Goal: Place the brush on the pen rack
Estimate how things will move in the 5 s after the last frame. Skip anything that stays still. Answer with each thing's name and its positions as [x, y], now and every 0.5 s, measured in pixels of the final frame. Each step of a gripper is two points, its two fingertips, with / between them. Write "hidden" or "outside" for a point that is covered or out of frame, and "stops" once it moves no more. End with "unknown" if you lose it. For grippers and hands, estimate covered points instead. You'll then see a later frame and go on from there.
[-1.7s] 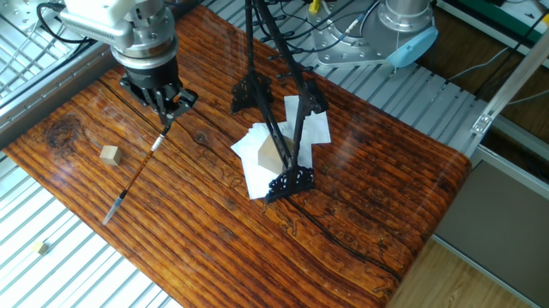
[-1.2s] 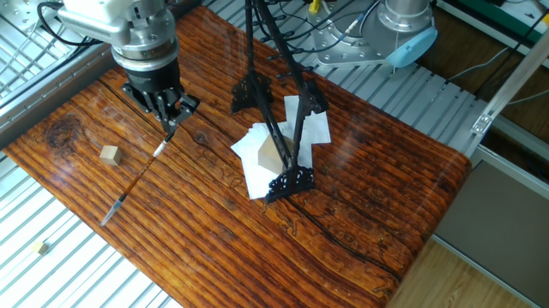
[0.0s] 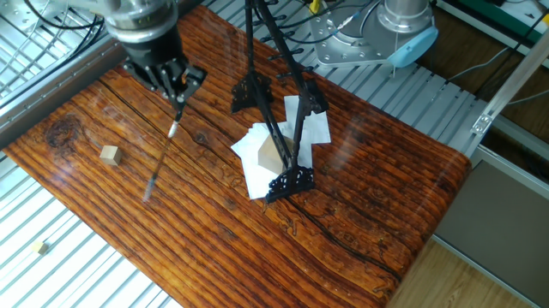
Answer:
calligraphy brush with brown handle: [163, 157] [190, 137] [212, 128] [217, 125] [216, 124] [219, 120] [227, 111] [232, 104] [229, 107] [231, 111] [222, 127]
gripper: [180, 105]/[179, 105] [189, 91]/[189, 91] [201, 82]/[200, 82] [208, 76]/[207, 76] [212, 71]/[211, 71] [214, 68]/[213, 68] [214, 64]/[213, 64] [215, 57]/[215, 56] [224, 52]/[223, 52] [222, 57]/[222, 57] [215, 82]/[215, 82]

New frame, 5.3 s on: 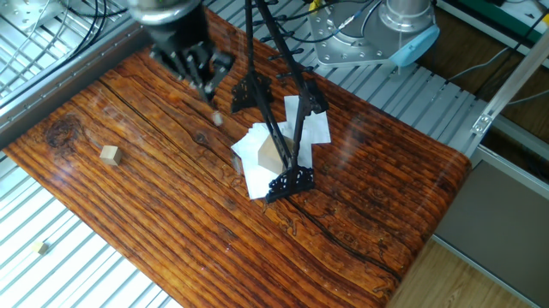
calligraphy brush with brown handle: [226, 139] [221, 144] [218, 143] [215, 139] [213, 141] [200, 158] [196, 163] stops
gripper: [208, 95]/[207, 94] [186, 115]/[186, 115] [177, 114]/[176, 114] [171, 106]/[171, 106] [167, 111]/[166, 111] [177, 112]/[159, 111] [180, 118]/[166, 118] [180, 128]/[165, 126] [174, 123]/[161, 119] [176, 114]/[162, 110] [183, 115]/[172, 110]

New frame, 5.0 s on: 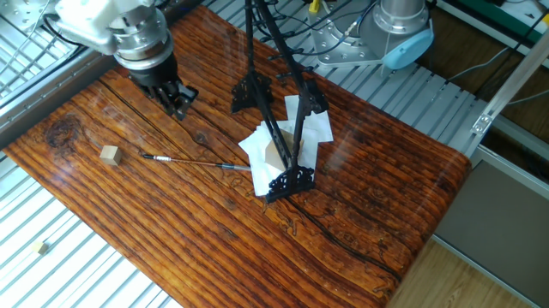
gripper: [183, 115]/[171, 110] [184, 121]/[178, 117] [186, 129]/[182, 125] [178, 133]/[175, 131] [177, 134]/[173, 131] [180, 130]/[177, 127] [178, 136]/[174, 132] [160, 154]/[156, 150] [158, 158]/[152, 154] [166, 158]/[160, 154] [178, 157]/[172, 153]

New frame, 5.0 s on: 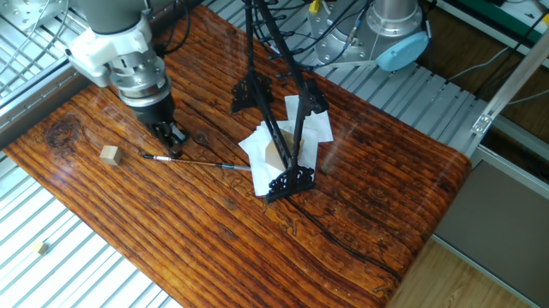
gripper: [178, 157]/[173, 153] [191, 161]/[186, 157] [194, 165]/[188, 160] [196, 162]/[190, 157] [206, 159]/[199, 152] [207, 162]/[201, 156] stops

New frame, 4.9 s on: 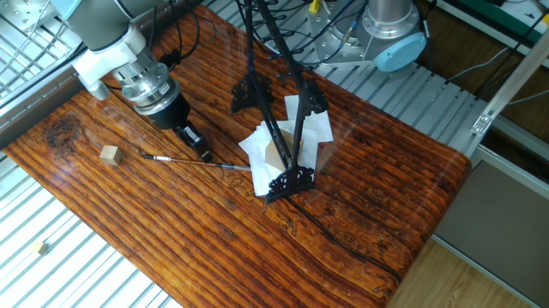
gripper: [209, 160]/[203, 154] [205, 160]/[201, 155] [203, 163]/[200, 158] [203, 165]/[201, 160] [203, 164]/[201, 159] [203, 168]/[199, 159] [202, 170]/[197, 160] [198, 172]/[192, 162] [194, 173]/[188, 163] [192, 169]/[190, 165] [195, 160]/[195, 159]

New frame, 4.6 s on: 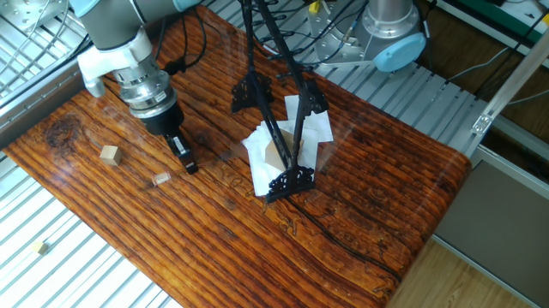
calligraphy brush with brown handle: [193, 166] [194, 160] [195, 154] [195, 149] [190, 150] stops
gripper: [192, 167]/[191, 165] [195, 159]/[195, 159] [194, 152]/[194, 152] [187, 153]/[187, 152] [181, 163]/[175, 155] [177, 161]/[172, 155] [177, 153]/[174, 149] [185, 156]/[178, 148] [191, 156]/[183, 149] stops

